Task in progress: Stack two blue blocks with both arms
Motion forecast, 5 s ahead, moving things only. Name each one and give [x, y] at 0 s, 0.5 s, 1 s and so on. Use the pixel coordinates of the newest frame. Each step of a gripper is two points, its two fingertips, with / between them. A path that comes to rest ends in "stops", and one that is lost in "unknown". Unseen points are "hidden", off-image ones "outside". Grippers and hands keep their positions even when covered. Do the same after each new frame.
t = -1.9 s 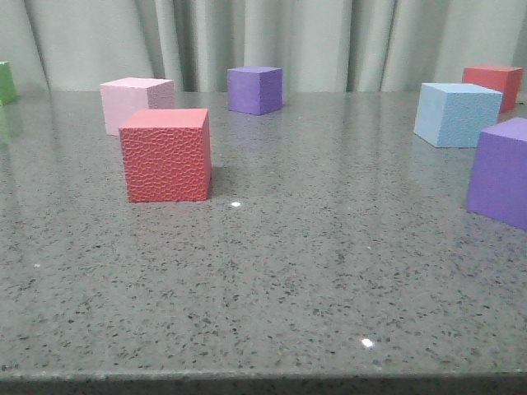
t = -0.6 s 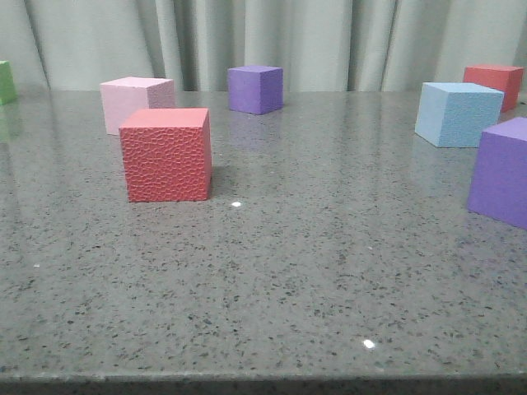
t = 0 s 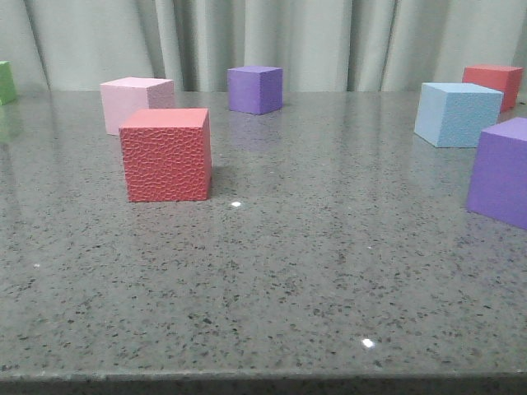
textured light blue block: [459, 114] [459, 114] [459, 114] [459, 114] [459, 114] [459, 114] [459, 114] [461, 114] [451, 107] [397, 71] [337, 62]
robot's right gripper: outside outside outside outside outside [438, 35]/[496, 43] [426, 88]/[480, 94] [425, 106]/[475, 112] [428, 107]/[472, 111] [402, 82]/[447, 89] [285, 23]/[330, 36]

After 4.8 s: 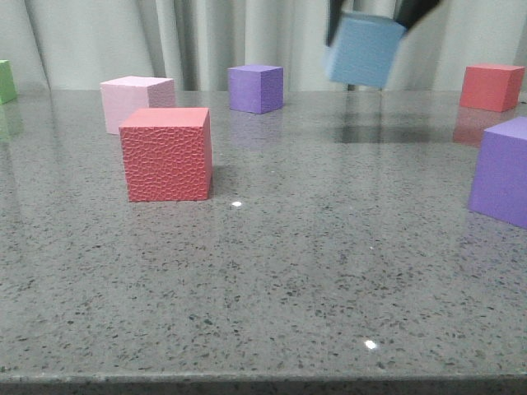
textured light blue block: [364, 50] [296, 79] [269, 93] [265, 94] [258, 108] [254, 118] stops
robot's right gripper: [328, 40]/[373, 50] [242, 61]/[286, 72] [242, 83]/[285, 93] [238, 83]/[281, 94] [229, 94]/[275, 107] [228, 85]/[276, 99] outside outside outside stops

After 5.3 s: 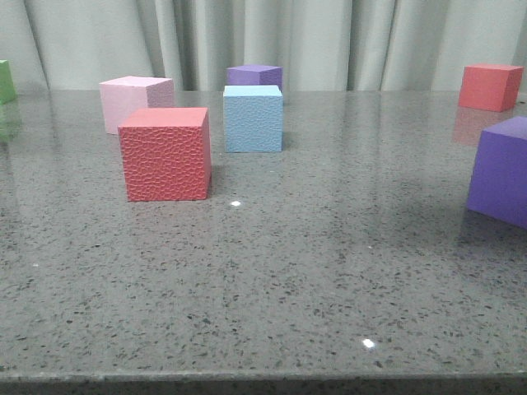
smooth light blue block: hidden hidden hidden hidden [101, 0] [214, 32] [241, 49] [251, 58] [255, 62] stops
robot's left gripper: outside outside outside outside outside [195, 8]/outside [212, 27]/[254, 11] [206, 26]/[259, 6] outside outside outside

